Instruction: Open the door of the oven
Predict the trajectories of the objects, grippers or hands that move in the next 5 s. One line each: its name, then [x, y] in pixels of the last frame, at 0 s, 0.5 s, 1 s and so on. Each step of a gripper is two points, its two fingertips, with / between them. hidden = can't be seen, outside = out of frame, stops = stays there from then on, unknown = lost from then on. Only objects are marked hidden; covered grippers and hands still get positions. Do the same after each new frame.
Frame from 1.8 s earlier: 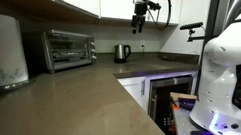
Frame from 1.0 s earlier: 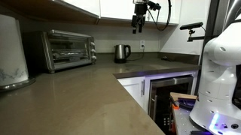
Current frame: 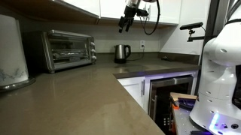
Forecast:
gripper: [126, 32]/[120, 33] [117, 30]/[110, 31] [114, 30]/[107, 31] [104, 30]/[97, 31] [96, 25]/[88, 26] [87, 25]/[79, 24] [84, 26]/[76, 25] [79, 28]/[75, 28] [76, 29]/[76, 29] [73, 32]/[72, 32] [72, 34]/[72, 34]

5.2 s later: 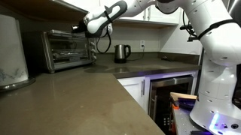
toaster oven glass door: [71, 50] [71, 50] [71, 50] [71, 50] [71, 50] [72, 50] [72, 50] [72, 50] [74, 50] [75, 51] [75, 51]
gripper: [72, 34]/[72, 34] [72, 34]/[72, 34] [73, 34]/[73, 34] [76, 35]/[76, 35] [77, 35]/[77, 35] [77, 35]/[77, 35] [78, 36]/[78, 36] [79, 36]/[79, 36] [81, 38]/[81, 38] [81, 40]/[81, 40] [82, 41]/[82, 41]

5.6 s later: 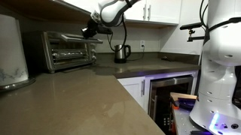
toaster oven glass door: [76, 52] [77, 53] [78, 54] [79, 54] [79, 55] [80, 55] stops
gripper: [84, 41]/[84, 41] [83, 44]/[83, 44] [85, 46]/[85, 46] [88, 44]/[88, 44] [89, 47]/[88, 47] [91, 48]/[91, 48] [94, 48]/[94, 48] [95, 49]/[94, 49] [95, 50]/[95, 50] [96, 52]/[96, 52] [97, 53]/[97, 53]

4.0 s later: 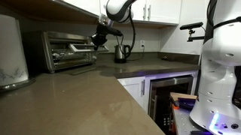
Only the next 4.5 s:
toaster oven glass door: [80, 55] [80, 56] [81, 56] [81, 56] [81, 56] [81, 57] [81, 57] [82, 59] [83, 62] [84, 65]
gripper: [95, 50]/[95, 50] [96, 52]/[96, 52] [97, 53]/[97, 53] [97, 53]/[97, 53] [101, 46]/[101, 46] [95, 38]/[95, 38] [91, 46]/[91, 46] [89, 51]/[89, 51] [91, 55]/[91, 55] [93, 52]/[93, 52]

